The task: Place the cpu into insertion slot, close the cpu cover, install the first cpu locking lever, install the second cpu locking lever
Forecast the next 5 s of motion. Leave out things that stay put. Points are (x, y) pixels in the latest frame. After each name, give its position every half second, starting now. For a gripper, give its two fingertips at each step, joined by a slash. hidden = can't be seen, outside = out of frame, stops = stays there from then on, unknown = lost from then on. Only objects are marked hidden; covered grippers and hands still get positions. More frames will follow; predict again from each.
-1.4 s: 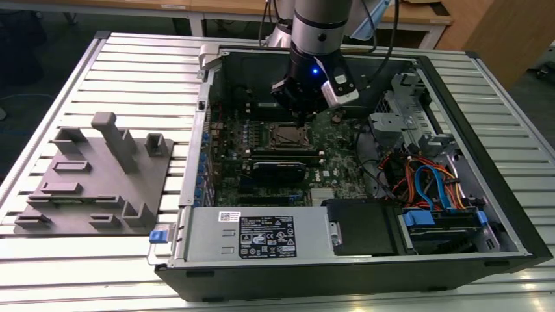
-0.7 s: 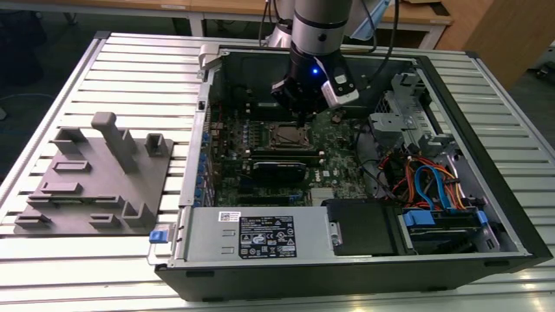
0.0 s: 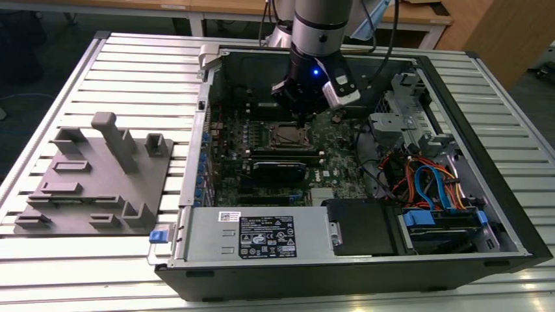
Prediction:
gripper: (299, 130)/(299, 130) (299, 132)/(299, 132) (299, 135)/(299, 135) (299, 137)/(299, 137) (298, 138)/(298, 138) (298, 141)/(298, 141) (293, 142)/(293, 142) (288, 143)/(288, 143) stops

